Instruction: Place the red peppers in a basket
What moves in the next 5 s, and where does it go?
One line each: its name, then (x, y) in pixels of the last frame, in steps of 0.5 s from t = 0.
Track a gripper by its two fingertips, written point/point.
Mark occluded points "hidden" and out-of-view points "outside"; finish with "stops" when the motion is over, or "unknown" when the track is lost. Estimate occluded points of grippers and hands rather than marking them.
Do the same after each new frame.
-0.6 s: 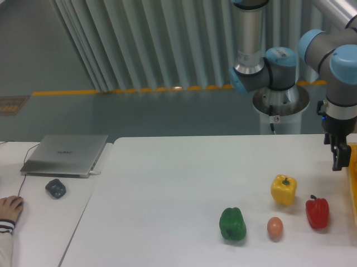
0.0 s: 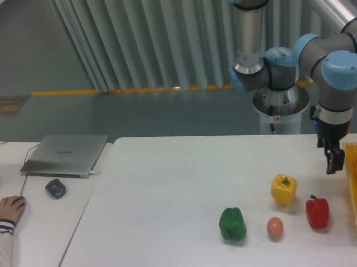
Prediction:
gripper: (328, 172)/(319, 148) (326, 174)/(312, 151) (328, 180)/(307, 159) (346, 187)/(311, 176) (345, 207)/(308, 202) (341, 211)/(305, 206) (338, 217)/(304, 211) (338, 218)/(304, 212) (337, 219)/(303, 213) (341, 217)/(307, 212) (337, 218)/(304, 213)

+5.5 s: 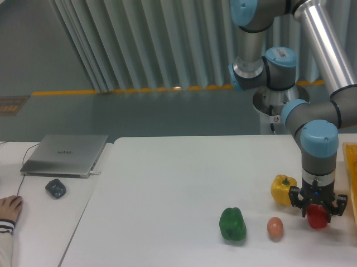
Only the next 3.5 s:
red bell pepper: (317, 213) (314, 211) (317, 200) (343, 177) hidden hidden hidden hidden
gripper: (328, 219)/(307, 215) (320, 219)/(306, 216) (319, 205)/(304, 202) (348, 183)/(336, 175) outside outside outside (346, 187)/(325, 165)

